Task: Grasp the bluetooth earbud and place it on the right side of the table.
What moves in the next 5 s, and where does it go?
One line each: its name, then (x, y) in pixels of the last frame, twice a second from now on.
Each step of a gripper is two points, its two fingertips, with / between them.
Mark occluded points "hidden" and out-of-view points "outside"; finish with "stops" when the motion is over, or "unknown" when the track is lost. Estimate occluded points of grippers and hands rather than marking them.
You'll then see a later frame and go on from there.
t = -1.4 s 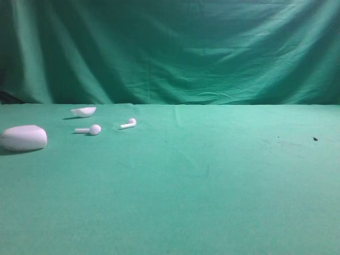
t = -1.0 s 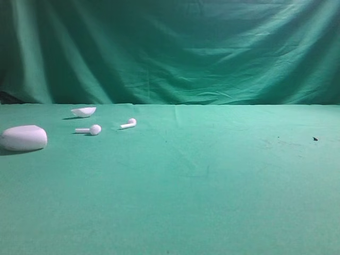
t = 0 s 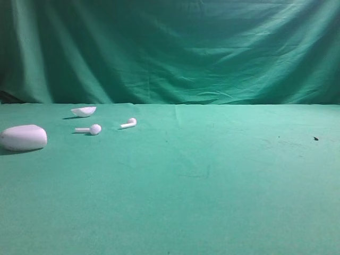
white bluetooth earbud: (129, 124) (129, 124) (129, 124) (129, 124) (129, 124) (129, 124) (131, 123) (136, 123) (141, 99) (195, 7) hidden
black robot gripper: outside outside outside outside outside outside (117, 122)/(147, 121) (128, 122)/(147, 121) (138, 99)/(149, 99) (189, 7)/(203, 7) outside

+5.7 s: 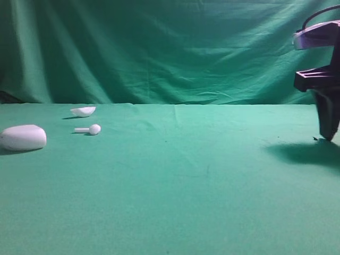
black robot gripper: (327, 139)/(330, 140) (318, 105)/(322, 106) (308, 125)/(311, 126) (310, 137)/(314, 138) (311, 106)/(315, 107) (312, 100)/(315, 101) (311, 126)/(315, 127) outside outside outside outside

